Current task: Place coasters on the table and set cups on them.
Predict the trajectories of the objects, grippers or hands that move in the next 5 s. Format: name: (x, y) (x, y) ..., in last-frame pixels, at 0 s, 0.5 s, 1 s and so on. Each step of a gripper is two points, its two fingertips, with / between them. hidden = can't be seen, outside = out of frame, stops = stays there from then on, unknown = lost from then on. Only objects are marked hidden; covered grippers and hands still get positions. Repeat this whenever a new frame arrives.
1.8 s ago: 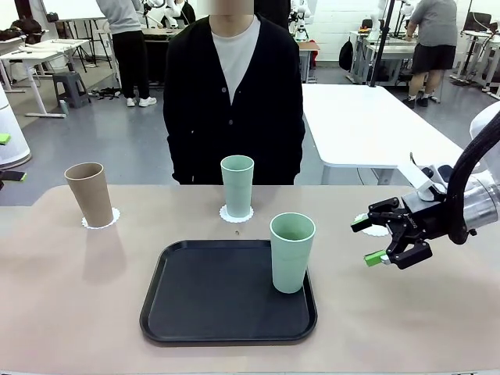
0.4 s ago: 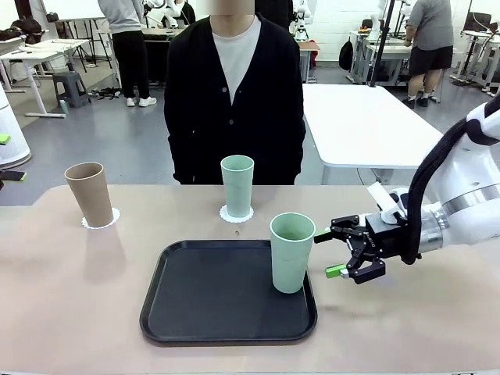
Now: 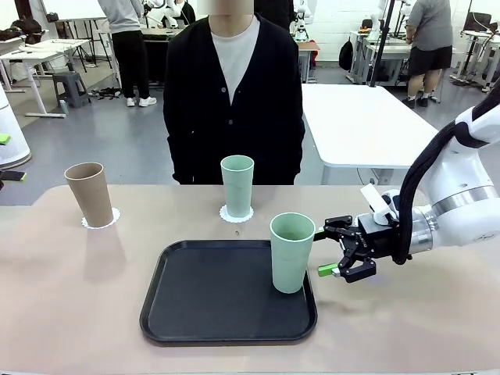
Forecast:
light green cup: (291, 252) (291, 252) (291, 252) (291, 252) (301, 226) (314, 194) (328, 161) (333, 145) (341, 139) (399, 121) (425, 113)
robot's right gripper: (308, 241)/(318, 272) (301, 240)/(310, 270) (292, 247)/(302, 278) (282, 254)/(290, 283) (275, 256)/(282, 280) (280, 247)/(288, 272) (312, 174)/(319, 199) (316, 158)/(323, 184) (320, 155)/(327, 180) (388, 135)/(397, 147) (406, 127)/(414, 137)

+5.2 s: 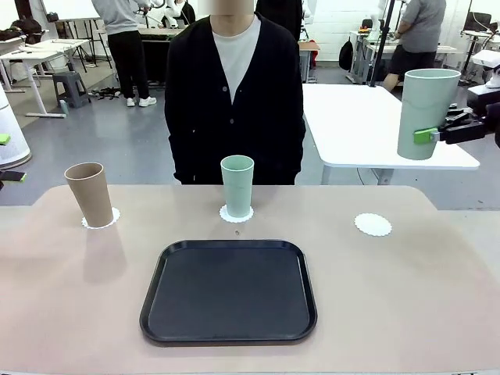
light green cup: (426, 112) (421, 122) (410, 148) (400, 169) (391, 183) (387, 190) (385, 193) (383, 197) stops
robot's right gripper: (406, 127)/(414, 137) (402, 131)/(411, 143) (393, 157)/(402, 169) (384, 176)/(393, 189) (375, 191)/(384, 204) (371, 198)/(379, 211) (371, 199)/(380, 212) (367, 203)/(377, 217) (366, 206)/(375, 220) (367, 204)/(378, 220) (370, 205)/(382, 221)

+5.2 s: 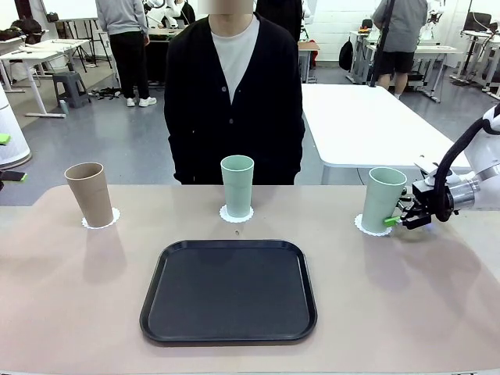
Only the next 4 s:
robot's right gripper: (373, 207)/(384, 223) (383, 206)/(394, 222) (415, 198)/(422, 212) (446, 162)/(434, 175) (479, 170)/(450, 181) (478, 169)/(451, 180) (476, 170)/(449, 181) (478, 174)/(451, 180) outside

